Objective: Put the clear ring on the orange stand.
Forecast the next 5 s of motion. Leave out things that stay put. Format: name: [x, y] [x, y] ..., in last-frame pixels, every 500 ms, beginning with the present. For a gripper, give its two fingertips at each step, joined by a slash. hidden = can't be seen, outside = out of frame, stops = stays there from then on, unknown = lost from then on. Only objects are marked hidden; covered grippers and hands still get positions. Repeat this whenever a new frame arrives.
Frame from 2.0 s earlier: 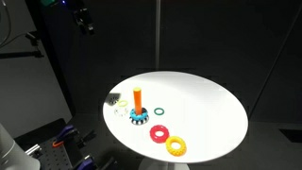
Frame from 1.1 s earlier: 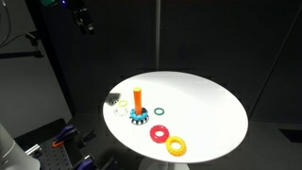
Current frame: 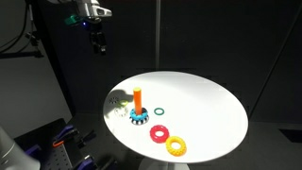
gripper: [103, 56]/[97, 54] [106, 69]/[102, 66] [109, 76]/[105, 71] [109, 76]/[105, 71] [109, 76]/[105, 71] [109, 76]/[105, 71] [110, 77]/[105, 72] [115, 83]/[111, 77] [118, 93]/[114, 86] [121, 103]/[117, 95] [124, 111]/[120, 103]

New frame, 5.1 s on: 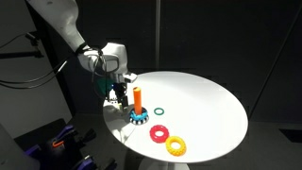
clear ring: [121, 111] [121, 111] [121, 111] [122, 111] [124, 109] [125, 100] [125, 91] [125, 82] [127, 75] [131, 74] [133, 79]
gripper: [124, 111]/[120, 104] [124, 114]/[119, 107] [123, 115]/[118, 108] [124, 115]/[119, 108] [126, 111]/[121, 105] [127, 103]/[122, 98] [127, 94]/[122, 90] [128, 85]/[122, 82] [130, 77]/[124, 74] [133, 77]/[128, 74] [137, 81]/[132, 77]

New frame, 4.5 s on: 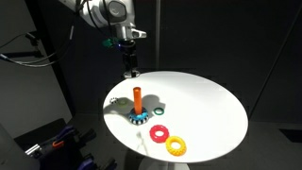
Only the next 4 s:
clear ring: [132, 74] [133, 79] [134, 84] [135, 87] [137, 88] [136, 91] [137, 107] [137, 111] [137, 111]
gripper: [133, 77]/[129, 74] [137, 81]/[133, 77] [136, 87]/[132, 83] [136, 91]/[132, 86] [138, 92]/[134, 86] [138, 94]/[134, 89] [138, 94]/[134, 89] [137, 94]/[133, 89] [137, 88]/[132, 83]

